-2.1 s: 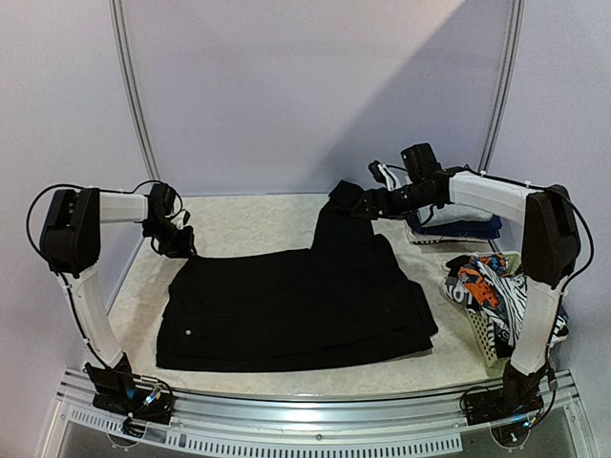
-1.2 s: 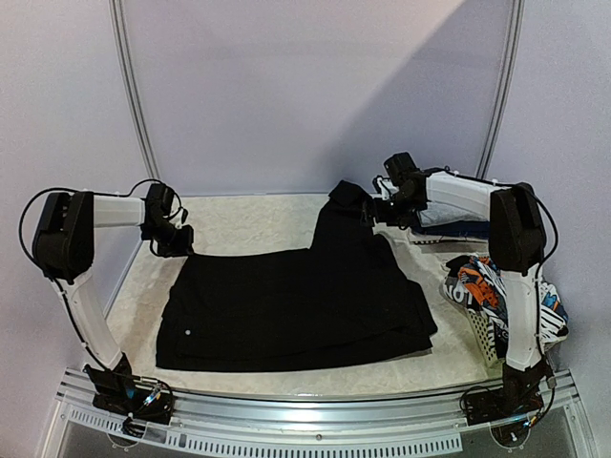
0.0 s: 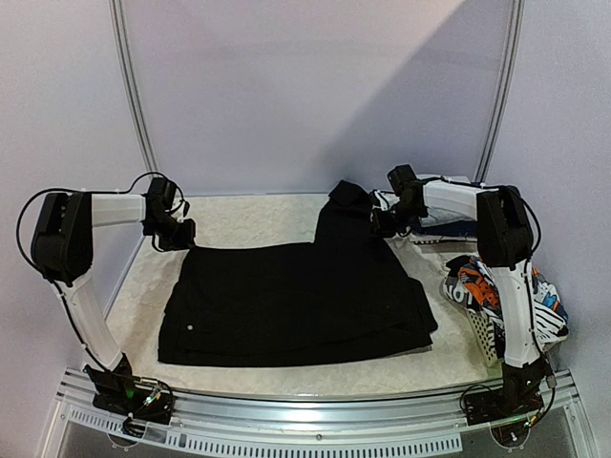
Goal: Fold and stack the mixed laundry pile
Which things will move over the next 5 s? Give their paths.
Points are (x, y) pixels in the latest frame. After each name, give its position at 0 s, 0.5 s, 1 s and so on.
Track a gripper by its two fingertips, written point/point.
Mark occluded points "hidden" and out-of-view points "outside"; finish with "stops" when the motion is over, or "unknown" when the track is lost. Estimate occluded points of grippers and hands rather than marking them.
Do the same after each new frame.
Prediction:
black long-sleeved shirt: (304, 292) (303, 293) (303, 294) (304, 298) (305, 304) (304, 307) (304, 309) (305, 312) stops
robot's left gripper: (194, 246)/(194, 246) (191, 245)/(191, 245) (186, 256)/(186, 256) (183, 267)/(183, 267) (183, 280)/(183, 280) (172, 294)/(180, 292) (195, 255)/(208, 254) (256, 283)/(264, 285) (254, 302)/(265, 306) (240, 271)/(258, 279) (200, 299)/(218, 303)
robot's right gripper: (369, 235)/(369, 235) (371, 229)/(373, 229) (374, 236)/(378, 236) (383, 249)/(386, 249) (393, 269)/(397, 269) (401, 278)/(405, 278) (368, 246)/(380, 247) (355, 280)/(365, 280) (364, 288)/(375, 288) (357, 212)/(377, 217) (348, 210)/(361, 218)

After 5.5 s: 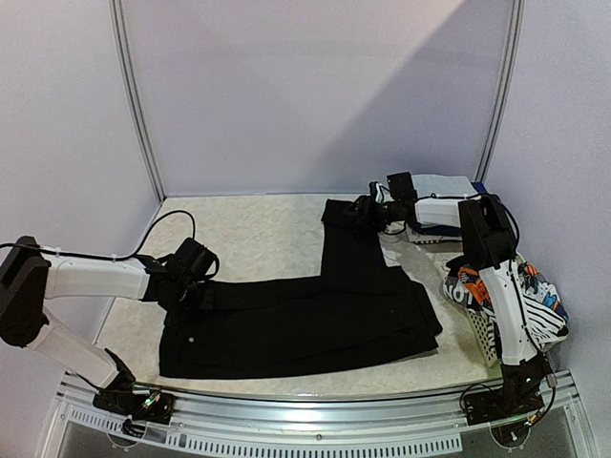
black long-sleeved shirt: (305, 315) (305, 315) (305, 315) (308, 306) (313, 291) (303, 305) (302, 312) stops
robot's left gripper: (196, 295)/(213, 296) (198, 298)/(213, 299) (203, 295)/(217, 295) (212, 294)/(224, 294) (217, 266)/(231, 266) (195, 250)/(213, 250) (209, 263)/(232, 279) (229, 279)/(249, 311) (242, 270)/(258, 299) (260, 275)/(264, 283) (255, 274)/(255, 274)
robot's right gripper: (346, 211)/(357, 221) (343, 207)/(349, 213) (344, 208)/(344, 208) (346, 187)/(346, 187) (335, 125)/(335, 125) (291, 207)/(291, 207) (282, 246)/(282, 246) (283, 252)/(283, 253) (278, 261)/(278, 261) (277, 272)/(278, 272) (289, 275)/(305, 279)

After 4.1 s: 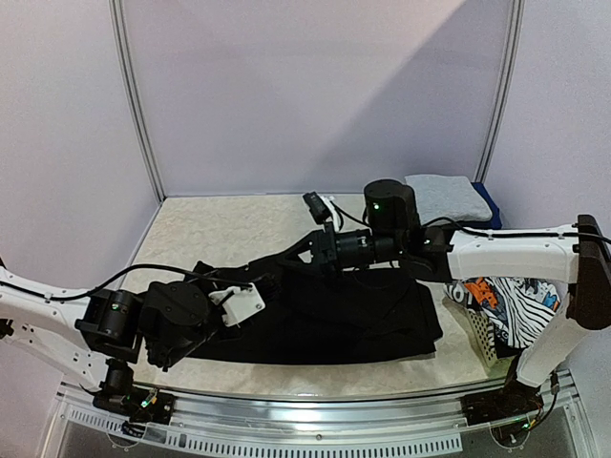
robot's left gripper: (247, 269)/(261, 295) (263, 276)/(263, 276) (254, 280)/(254, 280) (294, 297)/(294, 297) (305, 278)/(305, 278) (258, 224)/(258, 224) (234, 248)/(234, 248) (216, 269)/(216, 269) (205, 290)/(212, 287) (186, 253)/(209, 252) (207, 269)/(224, 271)
robot's right gripper: (277, 263)/(277, 263) (277, 273)/(279, 275) (301, 266)/(318, 267) (328, 239)/(351, 236) (330, 280)/(344, 277) (360, 262)/(377, 264) (371, 242)/(391, 244) (372, 242)/(392, 245) (368, 247)/(387, 250) (361, 265)/(382, 266) (342, 283)/(363, 283)

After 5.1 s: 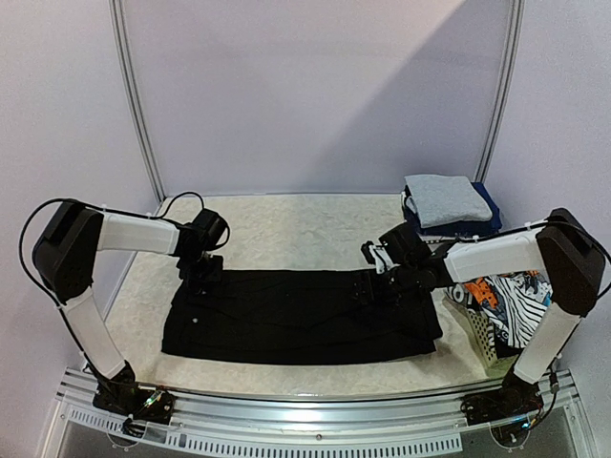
black long-sleeved shirt: (302, 316) (299, 305) (297, 294) (316, 308) (316, 308) (316, 308) (315, 305) (314, 301) stops
robot's left gripper: (200, 278)/(217, 279) (200, 284)/(216, 284) (208, 299)/(224, 297) (238, 341)/(256, 341) (240, 281)/(265, 289) (273, 260)/(289, 266) (280, 272)/(287, 274) (282, 273)/(283, 273) (268, 277)/(268, 277) (265, 276)/(273, 275) (254, 265)/(272, 267)
robot's right gripper: (346, 297)/(368, 296) (347, 275)/(368, 278) (328, 233)/(344, 240) (323, 230)/(337, 238) (324, 226)/(343, 233) (368, 263)/(396, 266) (373, 275)/(387, 277) (364, 261)/(369, 262) (346, 244)/(351, 245) (356, 242)/(367, 243) (360, 243)/(372, 243)

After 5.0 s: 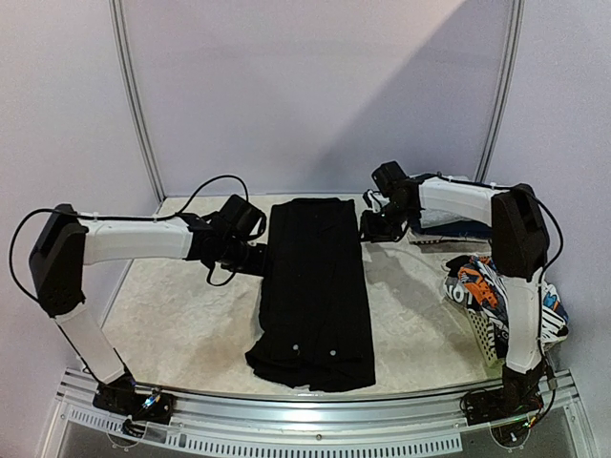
robot's left gripper: (254, 264)/(272, 267) (241, 315)/(257, 320) (246, 347)/(258, 351) (267, 360)/(267, 360) (252, 363)/(263, 365) (240, 344)/(269, 353) (257, 362)/(270, 368) (269, 370)/(270, 370) stops
robot's right gripper: (358, 241)/(370, 241) (331, 247)/(336, 247) (275, 271)/(279, 272) (270, 285)/(274, 286) (271, 279)/(276, 281) (267, 270)/(286, 272) (327, 303)/(356, 299) (366, 348)/(386, 347) (365, 375)/(378, 374) (371, 380)/(372, 380) (375, 370)/(375, 370)

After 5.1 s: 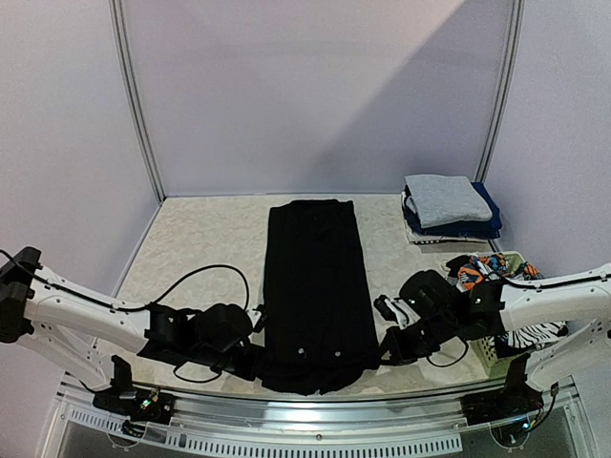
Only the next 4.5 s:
black long-sleeved shirt: (317, 299) (316, 281) (315, 269) (315, 262) (314, 254) (314, 249) stops
robot's left gripper: (271, 367)/(271, 367) (278, 337)/(278, 337) (279, 294)/(279, 294) (274, 258)/(274, 258) (271, 250)/(271, 250) (273, 252)/(273, 252) (254, 237)/(279, 235) (247, 215)/(271, 216) (276, 261)/(285, 264) (286, 284)/(293, 286)
robot's right gripper: (374, 362)/(374, 362) (370, 320)/(370, 320) (370, 278)/(370, 278) (368, 236)/(368, 236) (358, 230)/(358, 230) (354, 233)/(354, 233) (338, 213)/(356, 215) (331, 210)/(349, 210) (303, 256)/(306, 256) (298, 250)/(301, 250)

